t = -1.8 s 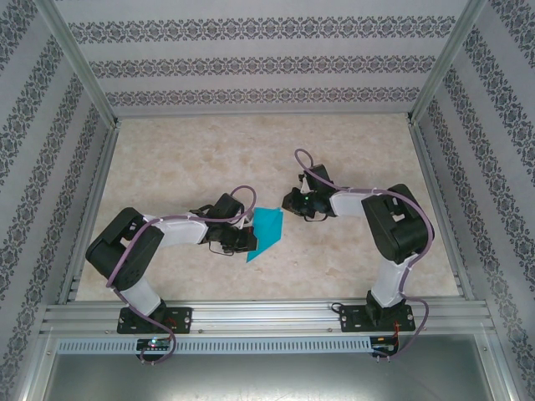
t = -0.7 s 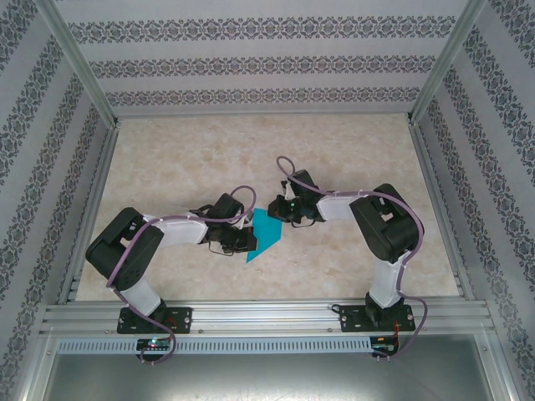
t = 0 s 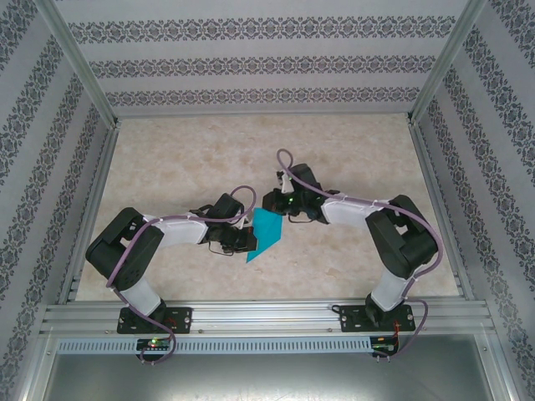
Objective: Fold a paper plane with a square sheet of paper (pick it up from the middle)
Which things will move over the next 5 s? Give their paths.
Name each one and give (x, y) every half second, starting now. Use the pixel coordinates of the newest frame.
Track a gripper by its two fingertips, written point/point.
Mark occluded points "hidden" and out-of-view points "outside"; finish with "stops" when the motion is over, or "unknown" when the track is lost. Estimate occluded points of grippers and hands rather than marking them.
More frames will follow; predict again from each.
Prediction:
robot's left gripper: (255, 250)/(256, 250) (254, 251)/(255, 251) (257, 242)/(258, 242) (263, 243)/(263, 243) (261, 241)/(262, 241) (254, 251)/(254, 251) (248, 259)/(248, 259) (239, 271)/(240, 271) (242, 254)/(244, 253) (248, 249)/(249, 249) (248, 249)/(249, 249)
robot's right gripper: (263, 204)/(264, 205) (263, 224)/(263, 224) (263, 224)/(263, 224) (263, 223)/(263, 223) (263, 223)/(263, 223) (261, 224)/(261, 224) (260, 225)/(260, 225) (260, 226)/(260, 226) (260, 225)/(260, 225) (260, 224)/(261, 224) (257, 230)/(257, 230)

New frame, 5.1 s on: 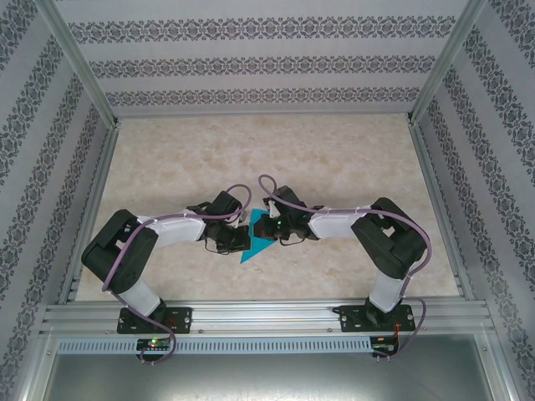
robot's right gripper: (255, 233)/(255, 233) (254, 239)/(254, 239) (255, 241)/(255, 241) (259, 231)/(259, 231) (266, 216)/(266, 216) (276, 206)/(276, 207) (271, 205)/(271, 205) (276, 206)/(277, 206) (281, 200)/(285, 202) (276, 227)/(284, 231) (270, 235)/(278, 240)

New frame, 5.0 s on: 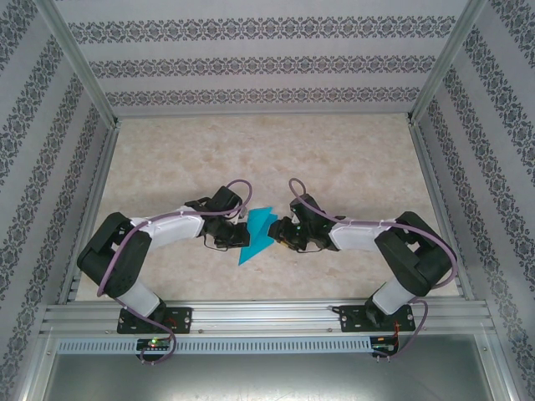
teal paper sheet: (257, 232) (258, 233) (258, 232) (259, 228) (266, 219) (287, 216) (279, 221) (262, 231) (255, 234) stops
robot's left gripper: (245, 245)/(248, 245) (242, 245)/(245, 245) (244, 245)/(246, 245) (246, 243)/(249, 242) (233, 229)/(236, 229) (204, 231)/(210, 230) (196, 235)/(204, 233) (193, 238)/(203, 236) (193, 239)/(204, 236) (203, 245)/(215, 242) (215, 245)/(228, 242)
robot's right gripper: (270, 235)/(278, 240) (267, 235)/(274, 241) (258, 228)/(266, 234) (252, 224)/(256, 227) (263, 210)/(263, 210) (286, 204)/(286, 204) (278, 210)/(278, 210) (253, 227)/(261, 222) (250, 227)/(258, 226) (258, 235)/(258, 235) (261, 241)/(261, 242)

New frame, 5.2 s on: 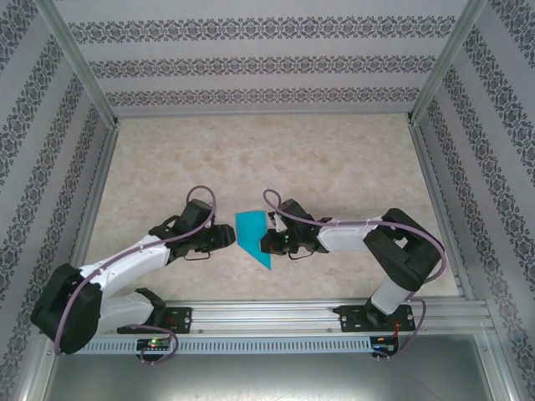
robot's left gripper: (220, 241)/(233, 237) (230, 237)/(242, 233) (236, 231)/(248, 226) (237, 232)/(249, 228) (247, 227)/(257, 223) (255, 216)/(262, 212) (249, 220)/(249, 220) (241, 218)/(242, 218) stops
robot's right gripper: (262, 248)/(262, 248) (263, 244)/(264, 244) (262, 238)/(263, 239) (265, 240)/(267, 240) (267, 239)/(268, 240) (267, 240)/(268, 240) (270, 232)/(276, 233) (260, 252)/(270, 244) (251, 255)/(258, 246) (252, 248)/(255, 245) (254, 246)/(256, 243)

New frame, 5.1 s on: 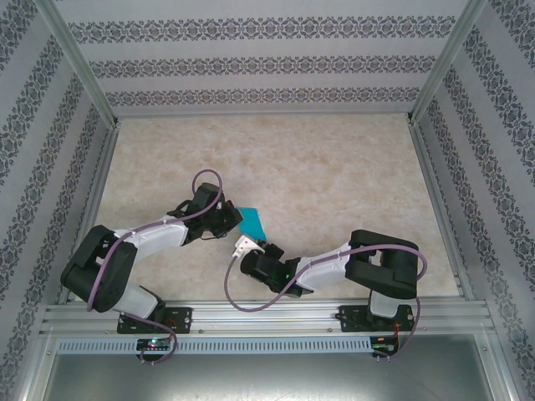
robot's left gripper: (241, 219)/(241, 219) (240, 220)/(241, 219) (224, 217)/(233, 211) (221, 219)/(231, 213) (223, 221)/(234, 215) (234, 221)/(249, 210) (237, 226)/(245, 219) (240, 225)/(240, 224) (240, 225)/(240, 225) (240, 225)/(240, 225) (220, 218)/(232, 210)
robot's right gripper: (254, 246)/(256, 243) (256, 243)/(256, 243) (258, 242)/(258, 242) (263, 239)/(263, 239) (261, 237)/(261, 237) (257, 245)/(257, 245) (257, 244)/(257, 244) (257, 250)/(260, 247) (256, 250)/(259, 245) (258, 247)/(258, 247) (257, 242)/(257, 242)

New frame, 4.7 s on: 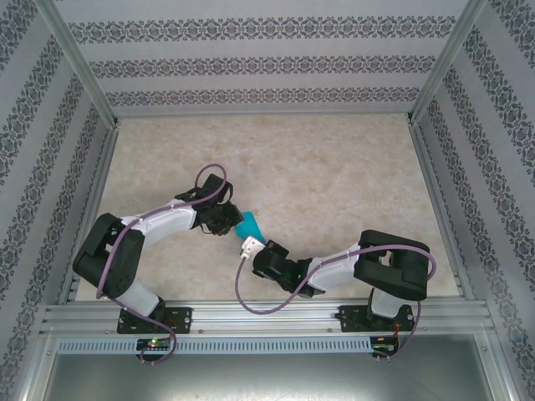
robot's left gripper: (236, 226)/(241, 222) (215, 218)/(226, 210) (223, 223)/(233, 218) (242, 224)/(250, 219) (255, 222)/(264, 218) (256, 223)/(264, 219) (257, 222)/(265, 219) (257, 222)/(265, 219) (258, 221)/(266, 217) (259, 223)/(268, 220) (257, 226)/(266, 223)
robot's right gripper: (257, 247)/(257, 247) (260, 242)/(260, 242) (259, 238)/(259, 238) (259, 239)/(259, 239) (259, 238)/(259, 238) (261, 238)/(265, 240) stops

